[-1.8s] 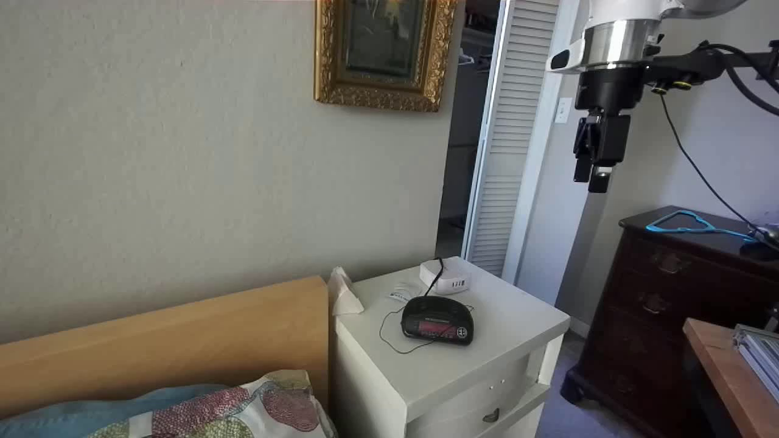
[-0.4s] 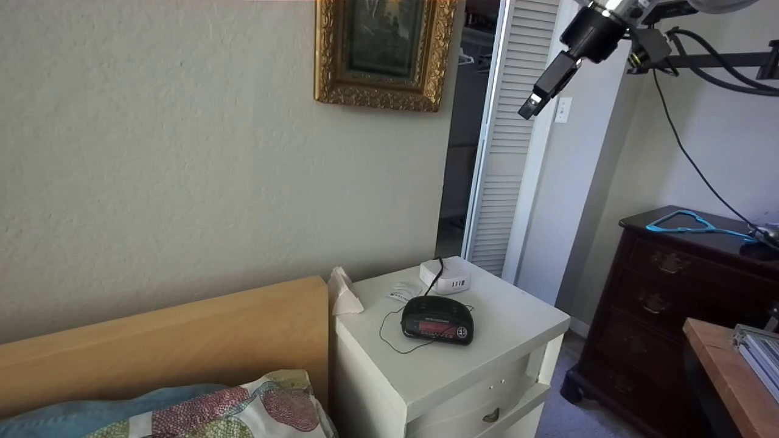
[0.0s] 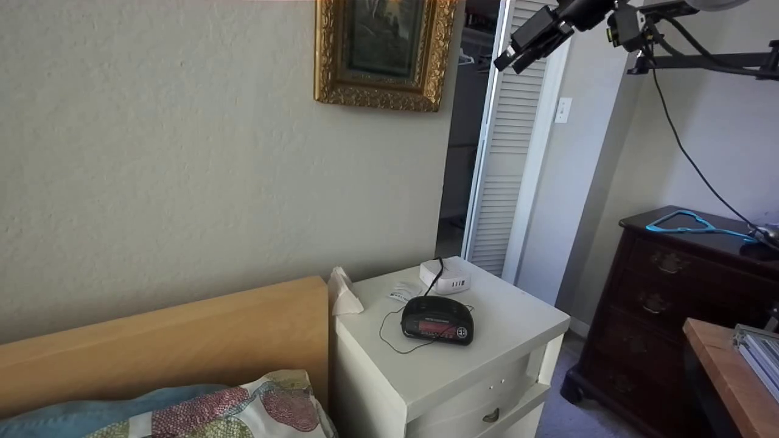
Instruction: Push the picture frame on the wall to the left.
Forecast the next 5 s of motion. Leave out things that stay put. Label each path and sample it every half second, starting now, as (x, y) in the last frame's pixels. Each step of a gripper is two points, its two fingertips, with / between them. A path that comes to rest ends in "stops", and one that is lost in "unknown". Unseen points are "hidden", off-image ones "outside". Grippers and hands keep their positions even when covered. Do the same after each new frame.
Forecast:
gripper: (514, 71)/(498, 68) (506, 51)/(480, 48) (518, 58)/(490, 52) (501, 79)/(476, 75) (464, 98)/(443, 98) (476, 61)/(454, 58) (463, 56)/(441, 51) (468, 50)/(445, 44) (480, 51)/(457, 46) (471, 51)/(448, 46) (468, 57)/(445, 52)

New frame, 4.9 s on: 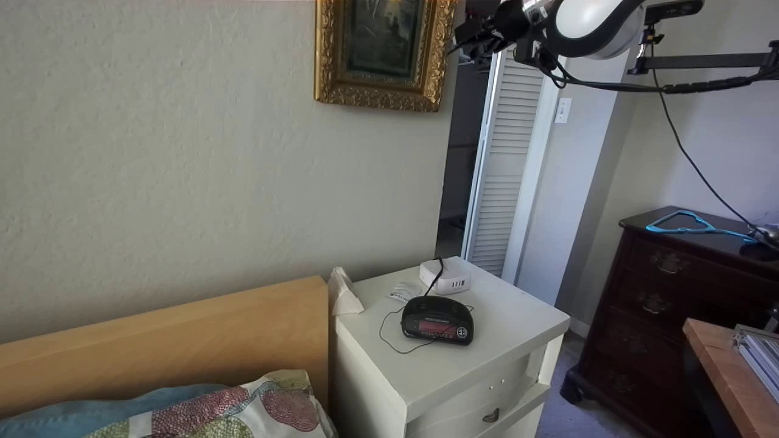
gripper: (469, 56)/(446, 50) (462, 60)/(439, 54) (455, 53)/(432, 47) (448, 52)/(428, 47) (440, 52)/(427, 48) (438, 51)/(429, 49) (438, 51)/(429, 49) (436, 53)/(427, 50) (436, 53)/(427, 50) (436, 53)/(427, 50) (428, 56)/(419, 52)

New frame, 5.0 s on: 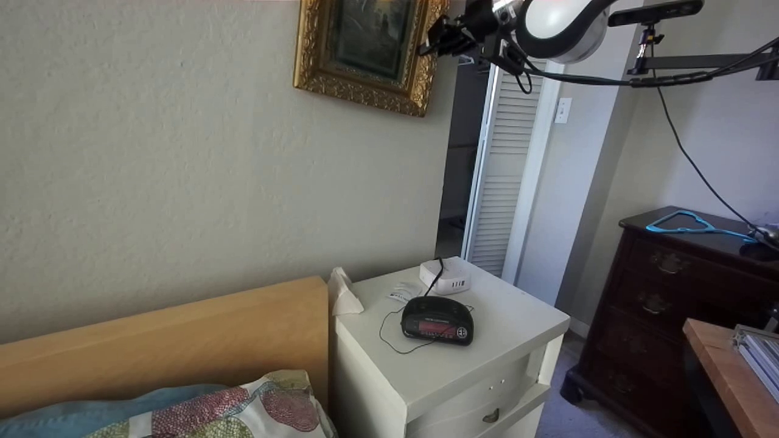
gripper: (428, 56)/(419, 52) (423, 58)/(415, 52) (424, 60)/(411, 53) (431, 61)/(410, 48) (460, 55)/(438, 47) (485, 60)/(462, 60) (522, 75)/(499, 76) (558, 89)/(536, 94) (554, 101)/(536, 108) (554, 104)/(536, 111) (536, 140)/(522, 150)

